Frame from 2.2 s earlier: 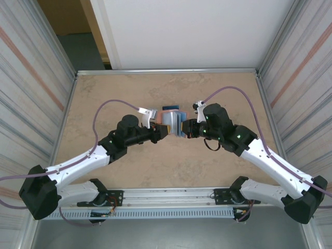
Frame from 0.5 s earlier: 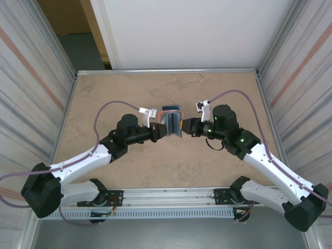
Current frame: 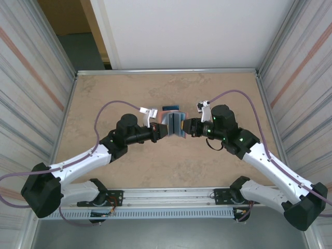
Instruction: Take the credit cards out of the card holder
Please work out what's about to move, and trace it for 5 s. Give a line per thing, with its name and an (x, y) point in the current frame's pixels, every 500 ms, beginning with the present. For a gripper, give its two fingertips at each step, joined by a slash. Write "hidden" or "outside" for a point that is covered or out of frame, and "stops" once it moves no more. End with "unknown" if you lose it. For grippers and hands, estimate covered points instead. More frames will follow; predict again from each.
robot's left gripper: (171, 127)/(171, 127) (170, 126)/(172, 127) (168, 126)/(174, 128) (169, 127)/(178, 131) (169, 127)/(178, 131) (172, 131)/(182, 135) (172, 129)/(177, 131) (173, 129)/(174, 129) (174, 126)/(175, 126) stops

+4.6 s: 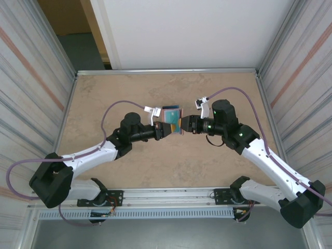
pink card holder with clear sleeves: (172, 121) (171, 122) (171, 121) (172, 121) (177, 121) (178, 121) (178, 121) (178, 123) (176, 131) (173, 140) (172, 147)
blue VIP credit card: hidden hidden hidden hidden (175, 122) (175, 123) (176, 123) (175, 125) (172, 133) (168, 142) (166, 149)
robot's left gripper: (175, 126)/(176, 126) (175, 126)/(176, 127) (175, 126)/(176, 126) (174, 126)/(175, 126) (174, 126)/(174, 126) (173, 126)/(174, 126) (173, 127)/(173, 127) (165, 125)/(168, 126) (141, 125)/(152, 127) (138, 132)/(153, 135) (145, 136)/(161, 141)
robot's right gripper: (179, 121)/(183, 121) (177, 121)/(183, 122) (173, 126)/(186, 124) (174, 125)/(188, 123) (186, 120)/(198, 120) (194, 118)/(210, 119) (187, 123)/(193, 125) (190, 122)/(191, 122) (186, 126)/(187, 126) (175, 141)/(175, 141) (179, 145)/(180, 146)

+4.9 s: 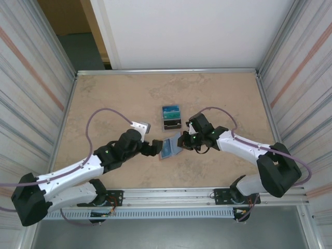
pink card holder with clear sleeves: (171, 146) (175, 148) (179, 149) stops
blue VIP credit card: (165, 148) (169, 149) (173, 150) stops
robot's left gripper: (144, 135)/(161, 140) (147, 139)/(164, 145) (146, 139)/(163, 145) (149, 139)/(166, 145) (153, 144)/(170, 151) stops
robot's right gripper: (178, 144)/(179, 144) (183, 146)/(186, 147) (188, 146)/(196, 149) (198, 140)/(206, 143) (189, 139)/(196, 141) (183, 141)/(186, 142) (181, 147)/(183, 148) (180, 147)/(182, 148) stops

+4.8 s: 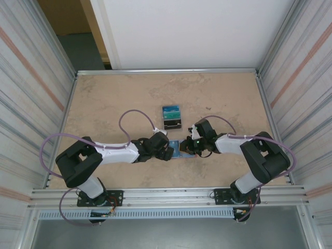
robot's left gripper: (153, 144)/(170, 150) (154, 144)/(170, 150) (154, 144)/(170, 150) (154, 144)/(170, 150) (153, 144)/(170, 150) (154, 144)/(170, 150) (154, 144)/(171, 150) (156, 142)/(172, 148) (161, 140)/(177, 147) stops

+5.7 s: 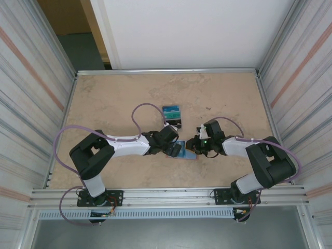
robot's left gripper: (161, 140)/(177, 147) (161, 140)/(176, 148) (157, 142)/(173, 149) (156, 143)/(172, 150) (155, 144)/(172, 151) (155, 144)/(171, 150) (155, 144)/(171, 150) (154, 142)/(171, 149) (157, 142)/(173, 149) (159, 144)/(174, 152) (159, 144)/(174, 151)
robot's right gripper: (185, 147)/(187, 148) (185, 147)/(186, 148) (183, 149)/(185, 149) (182, 149)/(183, 149) (180, 148)/(182, 149) (182, 148)/(182, 148) (188, 146)/(189, 146) (190, 144)/(190, 144) (186, 144)/(186, 144) (181, 144)/(182, 144) (180, 146)/(180, 146)

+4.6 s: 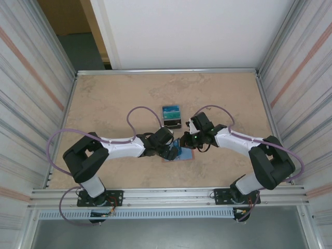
blue VIP credit card: (177, 147) (178, 144) (179, 140) (176, 140) (176, 145) (173, 142) (168, 134) (167, 131) (172, 134) (175, 139) (175, 132)
robot's left gripper: (159, 144)/(174, 152) (159, 144)/(174, 151) (153, 129)/(169, 136) (162, 131)/(170, 140) (174, 144)/(174, 144) (172, 142)/(172, 143) (161, 133)/(161, 134) (166, 133)/(166, 133) (161, 121)/(167, 133) (170, 127)/(172, 139) (173, 132)/(173, 133)
robot's right gripper: (180, 144)/(181, 144) (180, 146)/(180, 146) (185, 140)/(186, 140) (179, 139)/(179, 139) (177, 143)/(177, 143) (177, 136)/(183, 130) (177, 135)/(183, 130) (170, 133)/(170, 132) (175, 136)/(175, 136) (177, 140)/(177, 140) (179, 137)/(185, 130)

